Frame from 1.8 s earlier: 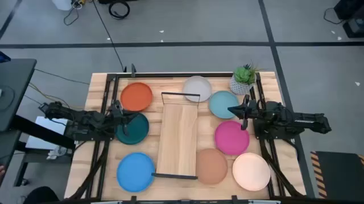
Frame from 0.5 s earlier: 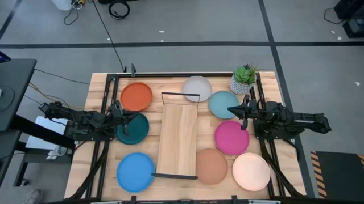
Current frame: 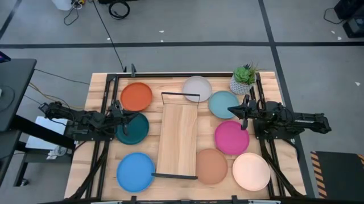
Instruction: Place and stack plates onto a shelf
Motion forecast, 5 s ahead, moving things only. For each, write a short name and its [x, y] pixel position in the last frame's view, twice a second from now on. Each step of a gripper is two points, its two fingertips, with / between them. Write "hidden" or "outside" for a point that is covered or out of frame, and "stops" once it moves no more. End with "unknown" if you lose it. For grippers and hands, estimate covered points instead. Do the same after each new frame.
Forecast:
light blue plate: [224, 104] [224, 104] [224, 104] [224, 104] [224, 104] [224, 104] [224, 104] [223, 104] [220, 107] [203, 121] [181, 120]
robot's left gripper: [139, 113]/[139, 113] [139, 113]/[139, 113] [139, 127]/[139, 128] [138, 126]/[138, 126] [137, 123]/[137, 123] [138, 122]/[137, 122] [139, 117]/[139, 119] [139, 117]/[139, 120] [139, 117]/[139, 120] [139, 117]/[139, 120] [145, 124]/[145, 127]
robot's right gripper: [228, 108]/[228, 108] [228, 108]/[228, 108] [228, 108]/[228, 108] [230, 105]/[230, 105] [220, 112]/[220, 112] [214, 116]/[216, 112] [215, 116]/[217, 113] [216, 115]/[217, 115] [215, 119]/[215, 119] [204, 136]/[204, 136] [185, 135]/[185, 135]

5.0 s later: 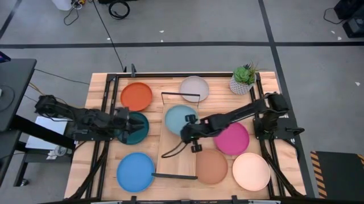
orange plate: [136, 96] [136, 96] [136, 96] [136, 96] [136, 96] [136, 96] [139, 93] [154, 86] [164, 120] [172, 149] [173, 153]
robot's left gripper: [145, 124]/[145, 127] [146, 118]/[147, 123] [145, 121]/[146, 126] [144, 117]/[146, 120] [145, 107]/[148, 110] [143, 105]/[145, 108] [143, 106]/[143, 106] [155, 103]/[155, 103] [156, 154]/[156, 154] [154, 160]/[154, 160] [157, 168]/[157, 168]
robot's right gripper: [185, 135]/[185, 135] [183, 131]/[183, 130] [190, 129]/[190, 124] [202, 126]/[202, 122] [203, 127]/[203, 123] [202, 131]/[203, 127] [203, 134]/[203, 130] [206, 133]/[207, 129] [213, 126]/[214, 122] [211, 131]/[212, 126] [211, 134]/[211, 130]

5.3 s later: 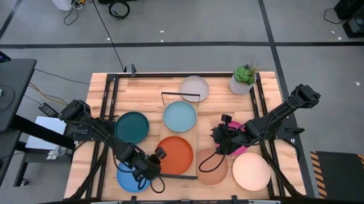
dark teal plate: [132, 128] [132, 128] [131, 127] [138, 131] [150, 137] [160, 143] [167, 148] [173, 154] stops
robot's left gripper: [160, 166]/[157, 169] [149, 153]/[147, 157] [144, 136]/[146, 139] [140, 138]/[141, 140] [142, 143]/[142, 143] [149, 162]/[148, 162] [153, 164]/[152, 165] [151, 158]/[148, 163] [136, 149]/[136, 152] [132, 151]/[133, 154] [132, 153]/[133, 156]

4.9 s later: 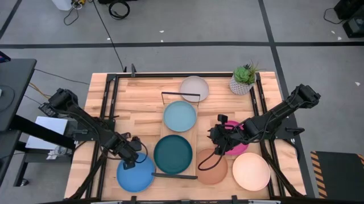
bright blue plate: [136, 172] [132, 176] [144, 168] [157, 161] [167, 155] [172, 154] stops
magenta plate: [232, 138] [232, 138] [232, 138] [232, 138] [232, 138] [232, 138] [232, 138] [232, 138] [232, 138] [230, 134] [225, 129]
robot's left gripper: [133, 153]/[134, 156] [130, 157]/[130, 157] [125, 141]/[125, 141] [148, 138]/[148, 138] [156, 141]/[157, 141] [152, 140]/[153, 143] [143, 143]/[144, 147] stops
robot's right gripper: [208, 136]/[208, 132] [208, 136]/[208, 132] [208, 135]/[208, 131] [208, 135]/[208, 131] [208, 135]/[208, 131] [210, 136]/[210, 132] [215, 142]/[216, 138] [217, 144]/[218, 140] [215, 144]/[217, 139] [216, 144]/[218, 140] [223, 146]/[223, 145]

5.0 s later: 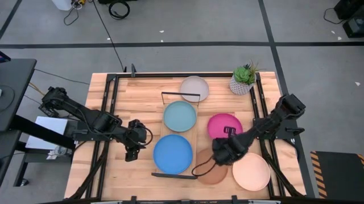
magenta plate: [225, 129] [206, 142] [187, 150] [176, 152] stops
tan plate: [210, 166] [210, 166] [210, 166] [210, 166] [210, 166] [210, 166] [210, 166] [210, 166] [211, 166] [211, 165] [210, 154]
robot's left gripper: [146, 143]/[146, 148] [148, 137]/[148, 142] [152, 138]/[153, 143] [152, 138]/[153, 144] [150, 137]/[151, 143] [146, 140]/[147, 145] [153, 145]/[154, 149] [153, 150]/[153, 154] [149, 147]/[149, 152] [151, 137]/[151, 142] [155, 132]/[155, 137]
robot's right gripper: [223, 146]/[223, 145] [219, 156]/[219, 156] [204, 161]/[204, 160] [193, 160]/[193, 159] [196, 158]/[194, 157] [209, 155]/[207, 153] [218, 154]/[217, 151] [217, 150]/[216, 145] [219, 151]/[219, 146] [218, 152]/[218, 147] [218, 145]/[218, 145]

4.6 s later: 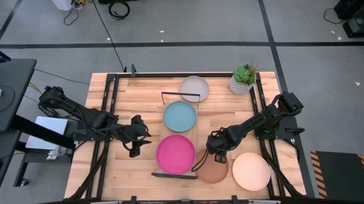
tan plate: [211, 165] [210, 151] [209, 138] [200, 131] [195, 131] [191, 125] [186, 118] [182, 112] [181, 114] stops
robot's left gripper: [151, 137]/[151, 142] [156, 129]/[156, 134] [168, 123]/[167, 130] [180, 130]/[176, 135] [185, 135]/[181, 137] [182, 139]/[181, 140] [175, 129]/[175, 130] [177, 121]/[176, 123] [177, 121]/[175, 129] [167, 120]/[167, 125] [163, 113]/[163, 117]
robot's right gripper: [218, 151]/[219, 146] [218, 141]/[218, 141] [218, 125]/[218, 125] [208, 116]/[208, 116] [201, 117]/[201, 117] [199, 118]/[199, 116] [212, 104]/[213, 100] [216, 120]/[217, 117] [217, 131]/[218, 127] [208, 127]/[209, 122] [194, 115]/[196, 112]

